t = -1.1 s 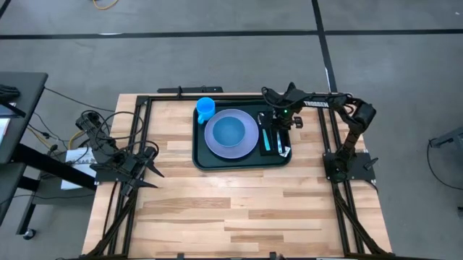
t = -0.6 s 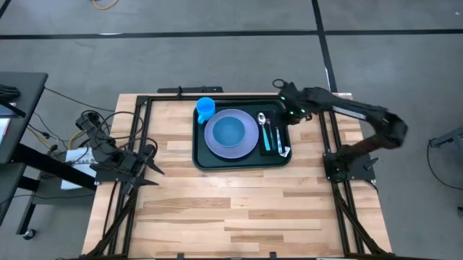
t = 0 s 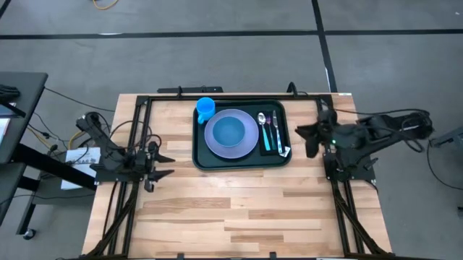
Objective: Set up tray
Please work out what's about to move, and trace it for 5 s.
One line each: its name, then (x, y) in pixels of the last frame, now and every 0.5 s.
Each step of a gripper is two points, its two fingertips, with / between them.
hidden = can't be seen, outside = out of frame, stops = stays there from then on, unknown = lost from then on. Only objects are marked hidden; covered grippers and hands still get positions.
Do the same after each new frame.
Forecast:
robot's left gripper: (175, 162)/(174, 172) (177, 164)/(176, 174) (176, 174)/(174, 184) (176, 176)/(173, 185) stops
robot's right gripper: (295, 130)/(296, 127) (281, 147)/(282, 143) (290, 155)/(290, 151) (289, 160)/(288, 157) (285, 165)/(285, 161) stops

